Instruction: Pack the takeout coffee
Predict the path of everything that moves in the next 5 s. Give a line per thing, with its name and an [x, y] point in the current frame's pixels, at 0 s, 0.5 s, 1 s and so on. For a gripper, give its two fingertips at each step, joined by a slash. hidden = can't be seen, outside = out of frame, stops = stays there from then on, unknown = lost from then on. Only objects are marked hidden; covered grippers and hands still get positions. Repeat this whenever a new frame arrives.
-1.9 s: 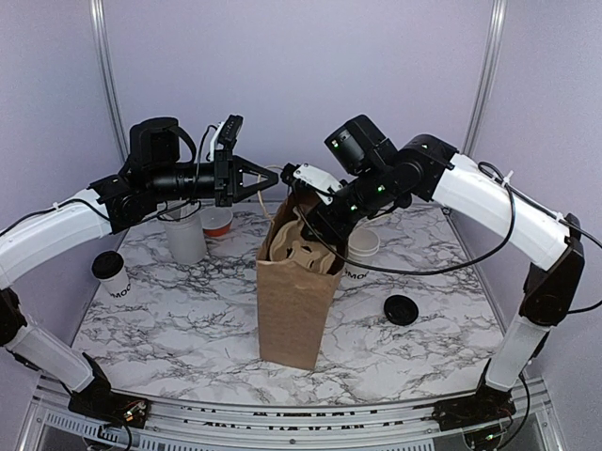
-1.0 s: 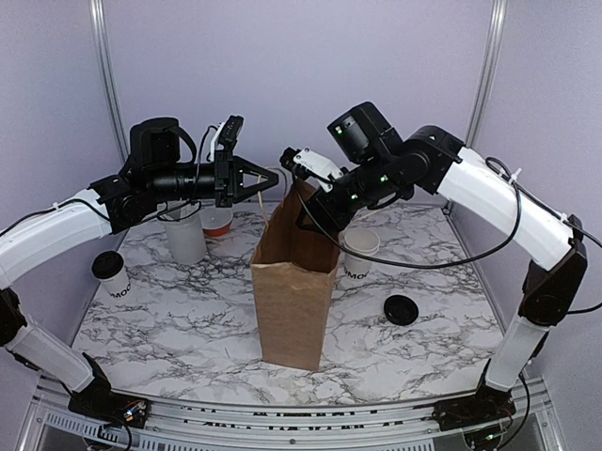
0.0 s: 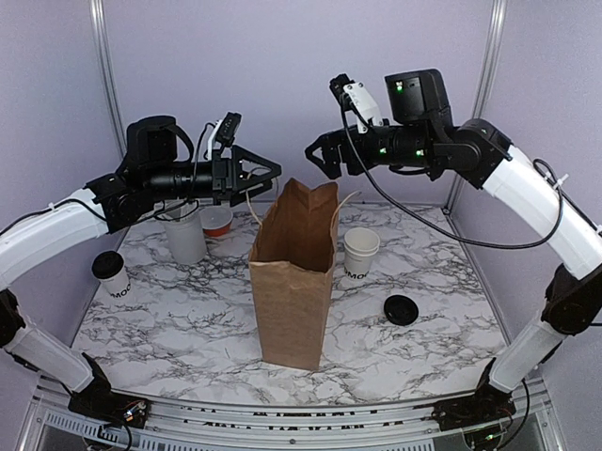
robot's left gripper: [270, 184]/[279, 170] [240, 169]/[256, 158] [181, 179]/[209, 167] [118, 214]/[154, 196] [88, 248]/[123, 231] [91, 255]/[124, 240] [89, 260]/[121, 245] [90, 262]/[120, 248] [92, 264]/[118, 252] stops
robot's right gripper: [308, 153]/[345, 140] [348, 151]/[386, 148] [372, 168]/[406, 169] [371, 187]/[404, 186] [371, 198]/[403, 197] [371, 200]/[403, 200] [372, 199]/[404, 199] [373, 201]/[405, 201] [374, 203]/[405, 204] stops

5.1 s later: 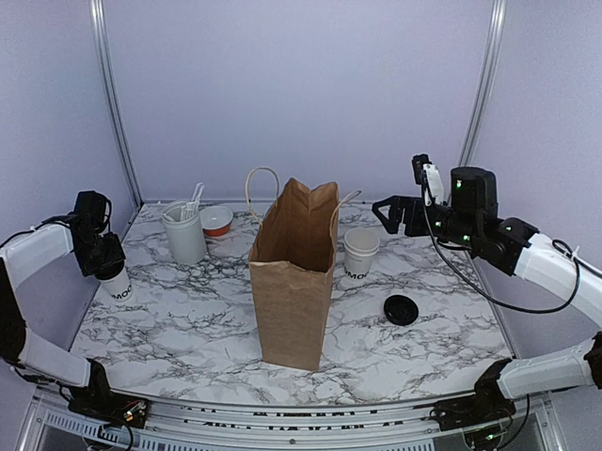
white coffee cup with black lid: [114, 277] [116, 276] [132, 270] [158, 259] [168, 221] [182, 177] [199, 145] [225, 125] [271, 151] [293, 187] [300, 200]
robot's left gripper: [94, 266]/[117, 256] [95, 264]/[118, 254] [108, 261]/[130, 251] [133, 247]/[154, 239] [140, 213]/[160, 205] [150, 164]/[169, 156] [168, 131]/[188, 123] [191, 103]/[212, 98] [240, 125]/[264, 127] [268, 159]/[297, 168] [281, 172]/[312, 186]
robot's right gripper: [374, 207]/[405, 208] [370, 198]/[399, 200] [369, 188]/[395, 193] [374, 190]/[404, 196] [372, 197]/[402, 201] [370, 203]/[400, 206] [369, 213]/[399, 215] [369, 214]/[400, 216] [368, 215]/[399, 217] stops

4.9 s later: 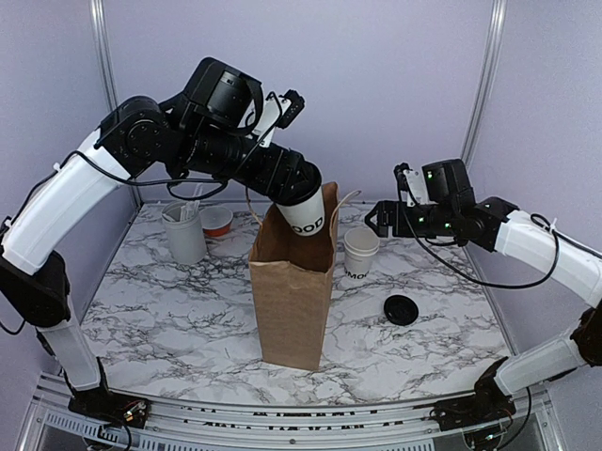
white coffee cup with black lid: [299, 198] [303, 216] [306, 234] [308, 246] [309, 249] [314, 259] hidden hidden hidden hidden hidden
robot's left gripper: [279, 169]/[309, 182] [288, 187]/[318, 203] [291, 202]/[319, 220] [295, 215]/[323, 233] [296, 219]/[324, 237] [302, 231]/[328, 250] [305, 244]/[330, 264] [302, 256]/[328, 274] [301, 258]/[327, 275] [299, 259]/[326, 276] [293, 261]/[319, 278]
robot's right gripper: [367, 219]/[398, 221] [367, 221]/[398, 223] [367, 225]/[398, 226] [367, 225]/[398, 226] [366, 225]/[397, 227] [366, 225]/[397, 227] [366, 229]/[397, 230] [370, 224]/[400, 225] [360, 170]/[388, 172] [331, 189]/[350, 187] [344, 196]/[349, 196]

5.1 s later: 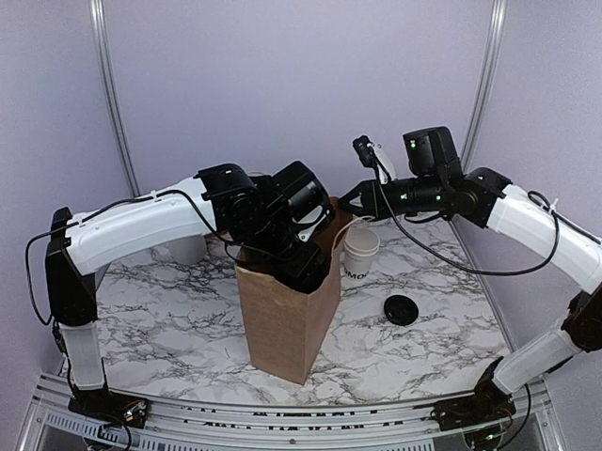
brown paper bag: [290, 286] [281, 298] [279, 301] [278, 302] [278, 302] [278, 302] [281, 299] [287, 293] stops
robot's left gripper: [292, 261]/[318, 277] [290, 273]/[316, 290] [287, 286]/[313, 303] [287, 291]/[312, 309] [286, 297]/[311, 314] [286, 296]/[311, 314] [287, 297]/[312, 314] [289, 295]/[313, 314] [293, 296]/[318, 314] [294, 291]/[319, 309] [289, 299]/[313, 318]
robot's right gripper: [339, 205]/[341, 205] [332, 222]/[332, 222] [329, 206]/[356, 206] [330, 189]/[352, 183] [308, 207]/[325, 198] [298, 212]/[314, 201] [313, 211]/[315, 209] [329, 202]/[329, 202] stops

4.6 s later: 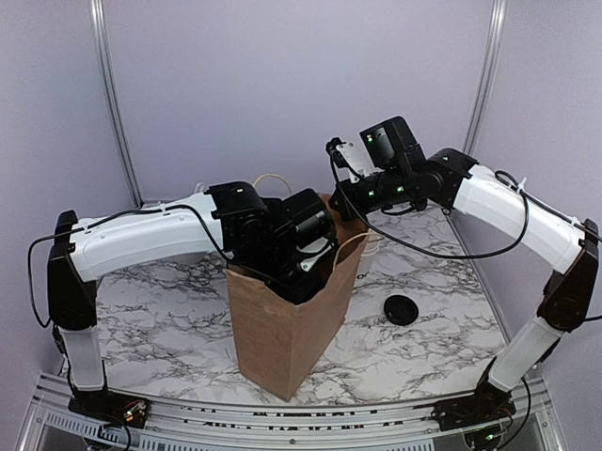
brown paper bag: [293, 292] [290, 292] [288, 292] [290, 290] [286, 292] [282, 296] [283, 296] [281, 294] [279, 291] stops
robot's left gripper: [292, 294]/[317, 313] [288, 300]/[312, 319] [289, 300]/[312, 320] [289, 297]/[313, 316] [283, 300]/[307, 320] [284, 303]/[306, 324] [285, 297]/[311, 319] [281, 284]/[316, 311] [277, 269]/[314, 296] [276, 250]/[315, 277] [273, 235]/[314, 261]
robot's right gripper: [332, 203]/[332, 203] [333, 204]/[333, 204] [331, 204]/[331, 204] [335, 204]/[335, 204] [327, 204]/[327, 204] [325, 206]/[325, 206] [325, 206]/[325, 206] [325, 207]/[325, 207] [324, 207]/[324, 207] [323, 206]/[324, 206] [316, 208]/[327, 203]

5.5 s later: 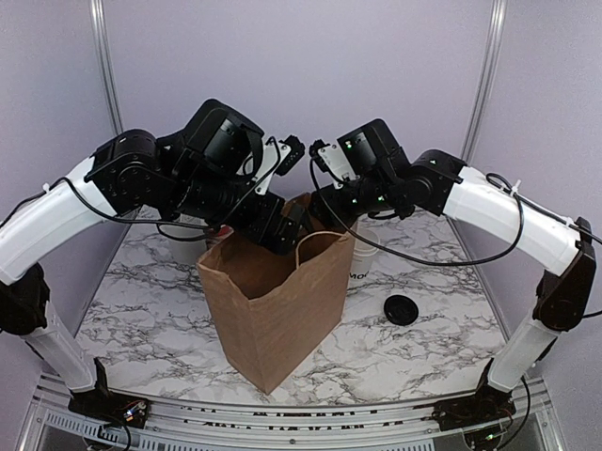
robot's left gripper: [270, 211]/[312, 234] [271, 191]/[313, 211] [253, 169]/[293, 182] [183, 151]/[222, 144] [141, 180]/[178, 165] [140, 212]/[169, 200] [150, 216]/[168, 208] [159, 212]/[172, 206] [164, 214]/[170, 212] [165, 212]/[165, 211] [159, 201]/[160, 201]
robot's right gripper: [310, 210]/[332, 201] [305, 205]/[341, 190] [316, 170]/[356, 160] [347, 161]/[383, 161] [378, 170]/[410, 176] [376, 180]/[408, 186] stops

